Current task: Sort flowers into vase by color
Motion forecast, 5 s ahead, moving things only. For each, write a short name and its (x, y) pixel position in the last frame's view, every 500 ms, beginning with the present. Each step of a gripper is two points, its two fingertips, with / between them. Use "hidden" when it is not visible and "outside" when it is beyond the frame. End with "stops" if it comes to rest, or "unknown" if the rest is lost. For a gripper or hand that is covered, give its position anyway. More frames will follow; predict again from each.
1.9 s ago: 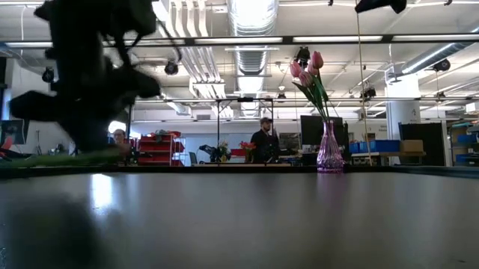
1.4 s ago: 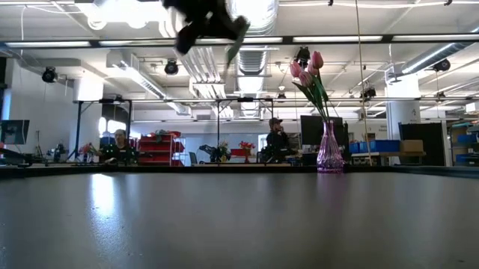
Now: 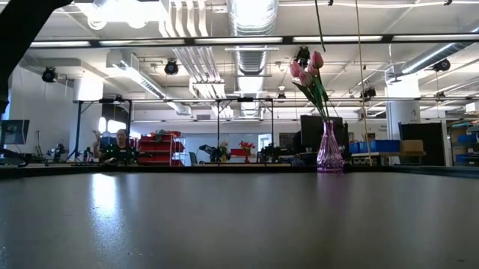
robot's left gripper: outside outside outside outside (274, 10)/(276, 7) (264, 9)/(265, 6) outside outside outside outside outside

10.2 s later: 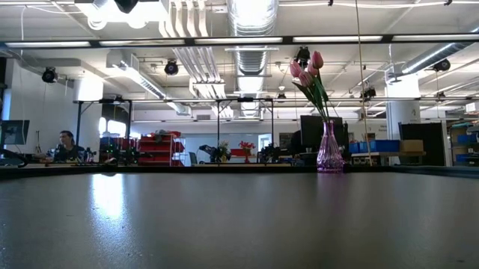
robot's left gripper: outside outside outside outside outside outside (177, 35)/(177, 33) (160, 64)/(160, 63) (139, 91)/(139, 89) (133, 91)/(133, 90) (134, 105)/(134, 104)
robot's right gripper: outside outside outside outside outside outside outside (328, 50)/(328, 50) (347, 69)/(347, 69) (353, 82)/(353, 82) (356, 88)/(356, 88)

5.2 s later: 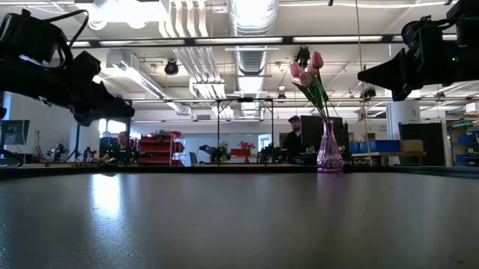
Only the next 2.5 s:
robot's left gripper: (134, 115)/(134, 114) (133, 126)/(133, 125) stops

